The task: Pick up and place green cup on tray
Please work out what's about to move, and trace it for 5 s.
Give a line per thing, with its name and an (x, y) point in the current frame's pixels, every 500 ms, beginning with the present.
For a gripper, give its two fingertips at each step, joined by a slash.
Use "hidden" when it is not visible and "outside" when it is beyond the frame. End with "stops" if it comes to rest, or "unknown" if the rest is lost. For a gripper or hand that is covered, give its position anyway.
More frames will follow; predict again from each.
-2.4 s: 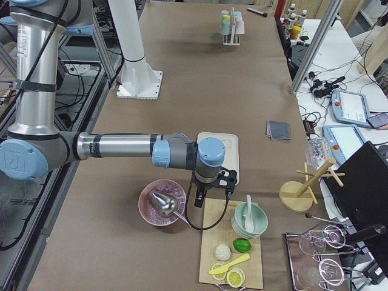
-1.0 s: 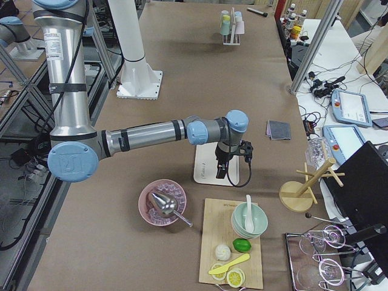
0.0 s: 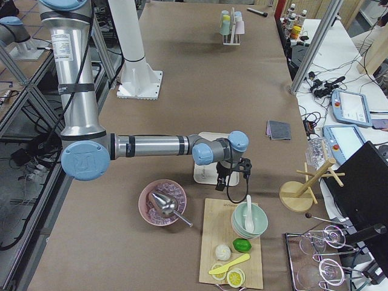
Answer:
cream rectangular tray: (217, 158) (217, 158) (217, 158) (217, 159) (216, 160) (216, 161) (217, 156) (219, 151) (220, 147) (225, 128) (229, 108)
robot's left gripper: outside/(220, 0) outside/(220, 0) outside/(220, 0) outside outside outside outside/(216, 5) (217, 6)/(209, 13) (215, 16)/(204, 23) (219, 23)/(207, 28) (221, 27)/(211, 29)
robot's right gripper: (219, 175)/(217, 190) (216, 179)/(216, 189) (214, 181)/(214, 189) (213, 183)/(213, 189) (211, 185)/(211, 190) (211, 187)/(211, 189) (212, 185)/(212, 186) (211, 178)/(211, 179) (213, 170)/(213, 171) (222, 152)/(222, 152) (223, 126)/(223, 126)

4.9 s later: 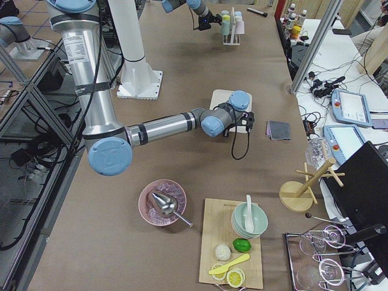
cream rectangular tray: (230, 111) (221, 96) (212, 82) (208, 79) (205, 77) (205, 78) stops
robot's left gripper: (221, 26)/(210, 29) (220, 30)/(211, 30) (219, 28)/(212, 26) (220, 30)/(214, 25) (220, 31)/(214, 26) (220, 33)/(214, 29) (221, 34)/(216, 29) (223, 35)/(218, 29) (226, 33)/(221, 28) stops
robot's right gripper: (224, 130)/(223, 131) (216, 110)/(216, 110) (208, 99)/(207, 99) (202, 93)/(202, 94) (201, 91)/(201, 92) (202, 91)/(202, 94) (214, 91)/(214, 103) (226, 107)/(229, 121) (230, 131)/(234, 146) (224, 146)/(223, 162) (206, 159)/(204, 176)

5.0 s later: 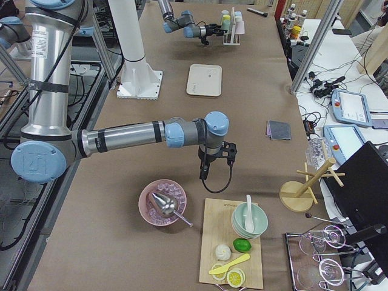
green cup: (226, 27) (228, 25) (229, 20) (228, 10) (224, 17) (220, 26) (215, 36) (212, 48) (211, 59) (210, 64) (209, 69)
robot's left gripper: (227, 32)/(223, 28) (230, 31)/(226, 26) (230, 26)/(227, 22) (228, 16)/(226, 13) (227, 8)/(225, 8) (224, 18)/(220, 25) (219, 32)/(213, 40) (216, 47)/(208, 52) (216, 61)/(208, 63) (215, 69)/(207, 70) (213, 71)/(205, 72)
robot's right gripper: (205, 160)/(202, 178) (195, 173)/(190, 193) (193, 180)/(187, 200) (193, 180)/(187, 201) stops

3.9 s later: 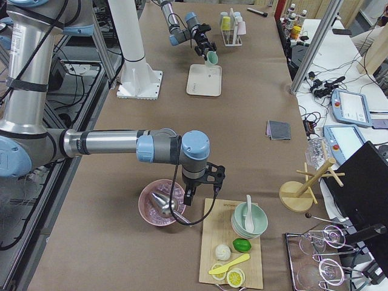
green cup: (212, 59) (211, 63) (210, 68) (209, 72) (209, 75) stops
robot's left gripper: (215, 59)/(207, 61) (216, 68)/(208, 69) (213, 71)/(205, 72) (213, 73)/(205, 74) (213, 74)/(205, 74) (214, 72)/(204, 73) (213, 68)/(202, 69) (211, 50)/(199, 51) (228, 27)/(218, 32) (242, 7)/(237, 14) outside/(237, 4)

